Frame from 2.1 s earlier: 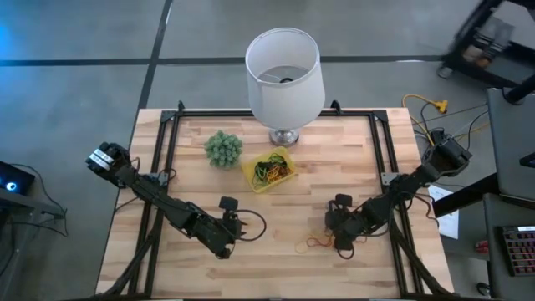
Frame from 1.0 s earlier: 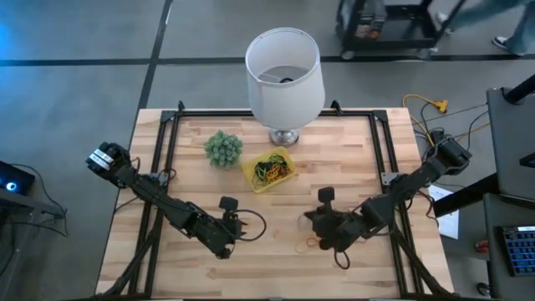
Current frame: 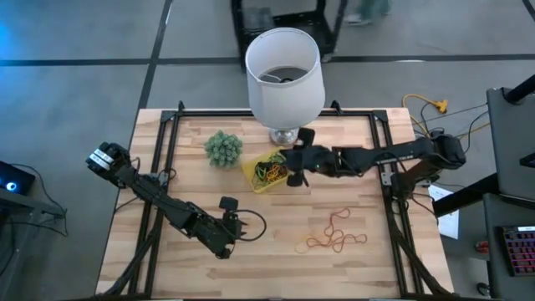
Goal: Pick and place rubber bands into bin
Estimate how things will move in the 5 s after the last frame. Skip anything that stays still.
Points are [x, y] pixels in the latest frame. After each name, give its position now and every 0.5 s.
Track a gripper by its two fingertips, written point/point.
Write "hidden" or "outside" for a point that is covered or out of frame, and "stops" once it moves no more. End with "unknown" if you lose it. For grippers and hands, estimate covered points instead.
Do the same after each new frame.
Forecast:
robot's left gripper: [247, 225]/[246, 231] [246, 225]/[246, 231] [247, 225]/[246, 231] [257, 234]/[256, 240] [269, 237]/[267, 243] [285, 243]/[282, 248] stops
robot's right gripper: [281, 152]/[281, 152] [276, 154]/[276, 154] [272, 163]/[273, 158] [286, 184]/[286, 178] [309, 216]/[309, 211] [323, 231]/[322, 227] [327, 246]/[326, 242] [330, 241]/[330, 237] [329, 239]/[329, 236] [329, 237]/[329, 234] [326, 235]/[326, 235]

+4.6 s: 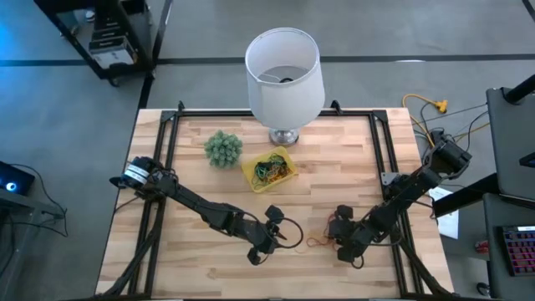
yellow rubber band: [311, 242] [311, 240] [308, 231] [294, 197] [281, 173] [272, 164] [270, 169] [271, 172] stops
robot's left gripper: [285, 240]/[282, 245] [285, 240]/[282, 245] [279, 238]/[276, 243] [268, 233]/[267, 239] [259, 238]/[257, 244] [251, 245]/[249, 251] [251, 246]/[249, 252] [251, 244]/[250, 250] [251, 244]/[250, 251] [257, 240]/[256, 246] [278, 233]/[276, 239]
robot's right gripper: [329, 236]/[330, 234] [326, 233]/[326, 233] [315, 227]/[315, 227] [301, 189]/[301, 189] [285, 161]/[285, 161] [277, 147]/[277, 147] [273, 153]/[273, 152] [274, 158]/[274, 155] [274, 160]/[275, 153] [291, 173]/[291, 167] [319, 202]/[319, 196]

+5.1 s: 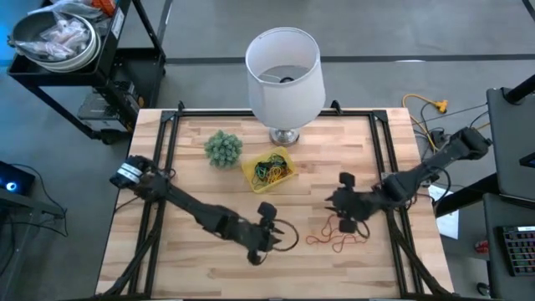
red rubber band: [349, 242] [349, 242] [349, 242] [349, 242] [349, 242] [338, 236] [308, 226] [286, 220] stops
robot's left gripper: [282, 233]/[280, 239] [290, 231]/[288, 237] [289, 231]/[287, 237] [288, 231]/[285, 237] [286, 231]/[284, 236] [286, 231]/[284, 237] [275, 235]/[273, 241] [269, 239]/[267, 244] [271, 233]/[270, 239] [276, 228]/[274, 234] [277, 228]/[275, 233]
robot's right gripper: [325, 207]/[325, 201] [336, 226]/[336, 221] [337, 226]/[337, 221] [347, 241]/[346, 236] [351, 239]/[351, 235] [336, 228]/[336, 228] [303, 223]/[303, 223] [287, 219]/[287, 218] [295, 225]/[294, 216] [311, 238]/[310, 228] [321, 249]/[320, 240]

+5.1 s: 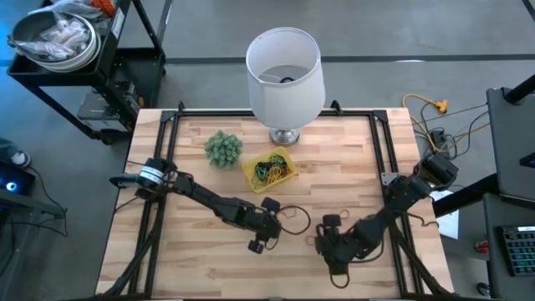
red rubber band: [285, 217] [283, 215] [281, 213] [278, 207] [275, 174] stops
red rubber band: [325, 239] [325, 239] [325, 239] [325, 239] [325, 239] [325, 239] [325, 239] [325, 239] [324, 238] [300, 240] [284, 213]
robot's left gripper: [277, 226]/[275, 232] [272, 228]/[272, 229] [273, 221]/[273, 221] [279, 201]/[279, 201] [277, 168]/[277, 168] [272, 158]/[272, 158] [267, 161]/[267, 166] [265, 172]/[265, 180] [260, 190]/[259, 199] [248, 205]/[247, 213] [235, 221]/[235, 229]
robot's right gripper: [322, 250]/[321, 242] [325, 253]/[324, 246] [323, 251]/[322, 245] [320, 250]/[320, 244] [319, 250]/[319, 244] [320, 251]/[320, 246] [319, 251]/[318, 244] [323, 247]/[323, 241] [325, 246]/[325, 245] [304, 245]/[304, 245] [279, 202]/[279, 202]

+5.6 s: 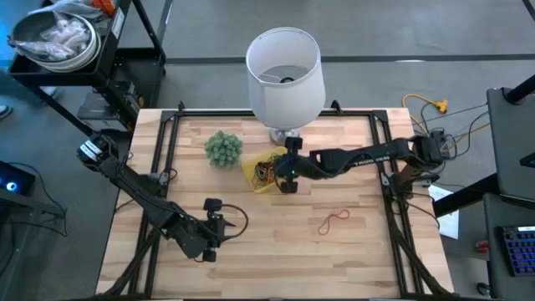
red rubber band: [333, 222] [333, 222] [333, 222] [333, 222] [333, 222] [333, 222] [333, 222] [333, 222] [333, 222] [322, 212] [305, 197]
robot's right gripper: [277, 163]/[277, 163] [279, 167]/[279, 162] [300, 191]/[299, 184] [327, 219]/[326, 212] [338, 220]/[337, 215] [336, 221]/[336, 221] [336, 217]/[336, 217] [338, 220]/[337, 215] [337, 220]/[337, 213] [335, 220]/[335, 218] [316, 220]/[316, 220]

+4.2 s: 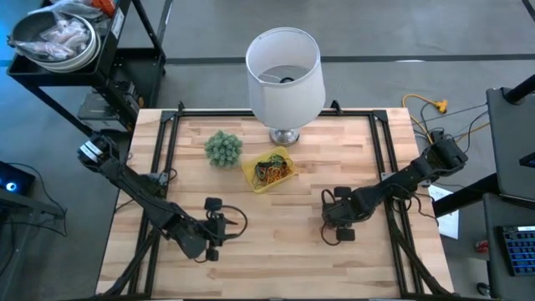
red rubber band: [333, 222] [315, 206] [298, 191] [281, 176] [277, 173] [274, 171] stops
robot's left gripper: [237, 224]/[237, 233] [237, 225]/[237, 233] [237, 225]/[237, 233] [237, 225]/[237, 233] [237, 225]/[237, 233] [237, 225]/[237, 233] [237, 225]/[237, 233] [237, 225]/[237, 233] [238, 225]/[237, 234] [241, 227]/[241, 236] [248, 209]/[249, 218]
robot's right gripper: [336, 220]/[336, 215] [332, 219]/[332, 219] [303, 211]/[303, 211] [281, 168]/[281, 168] [276, 146]/[276, 146] [271, 149]/[272, 148] [269, 153]/[270, 147] [281, 167]/[281, 161] [300, 180]/[300, 174] [318, 188]/[319, 184] [325, 186]/[325, 183]

